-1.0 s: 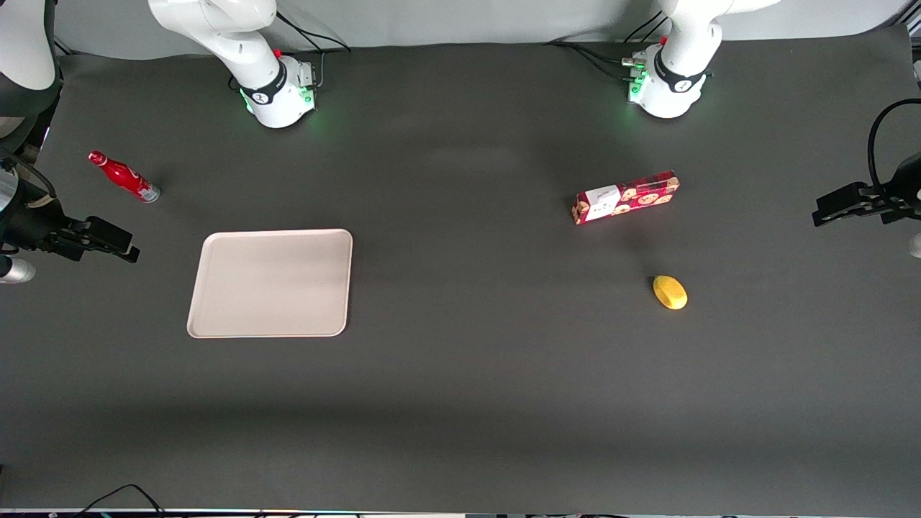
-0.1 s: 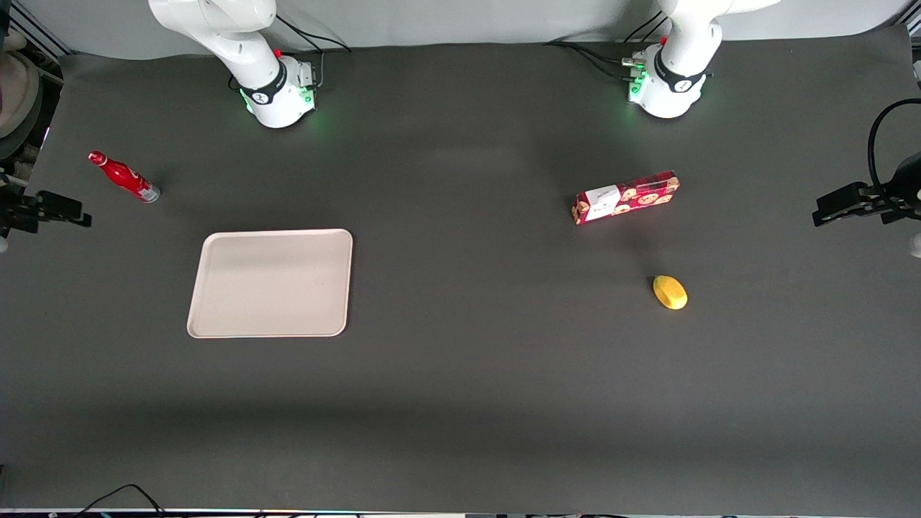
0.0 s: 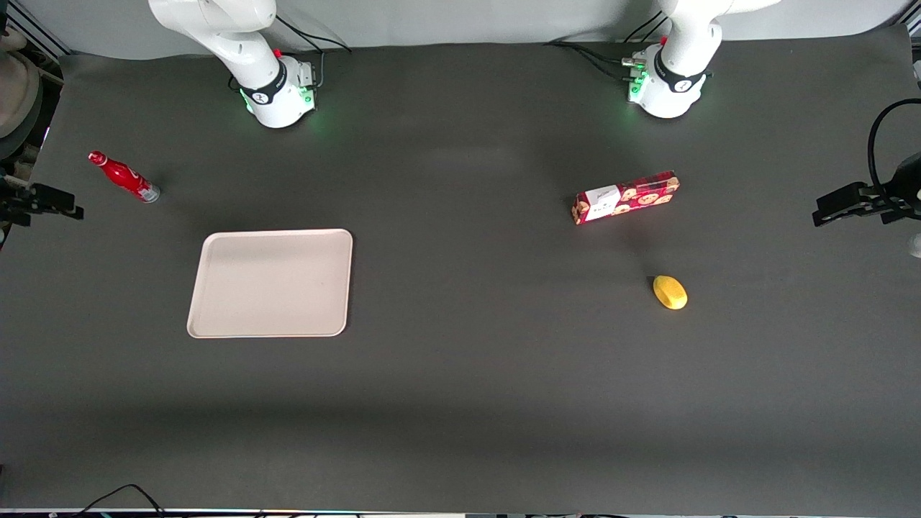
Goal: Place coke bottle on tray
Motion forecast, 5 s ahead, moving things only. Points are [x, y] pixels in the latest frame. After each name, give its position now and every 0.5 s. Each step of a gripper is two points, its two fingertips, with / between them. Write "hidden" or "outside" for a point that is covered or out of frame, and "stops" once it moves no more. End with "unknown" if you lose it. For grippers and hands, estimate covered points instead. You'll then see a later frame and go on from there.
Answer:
red coke bottle: [125, 177] [125, 177] [125, 177] [125, 177] [125, 177] [124, 177] [117, 176] [105, 177] [61, 186] [48, 208] [111, 267]
gripper: [34, 223]/[82, 216] [51, 184]/[92, 175] [72, 169]/[110, 161] [76, 166]/[112, 159] [81, 166]/[115, 160] [90, 164]/[111, 161] [95, 163]/[107, 161] [76, 161]/[89, 159] [21, 163]/[38, 160] outside/[5, 173] [79, 256]/[97, 251]

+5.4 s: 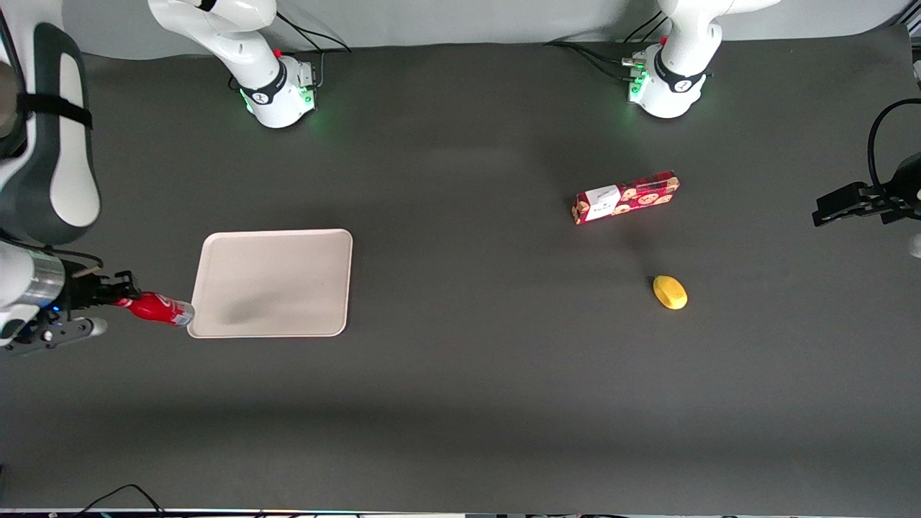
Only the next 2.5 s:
red coke bottle: [155, 308] [172, 306] [188, 305] [200, 304] stops
gripper: [122, 299]/[138, 295] [162, 303]/[176, 299] [169, 299]/[184, 295] [134, 310]/[177, 300] [82, 320]/[132, 315] [88, 275]/[139, 272]

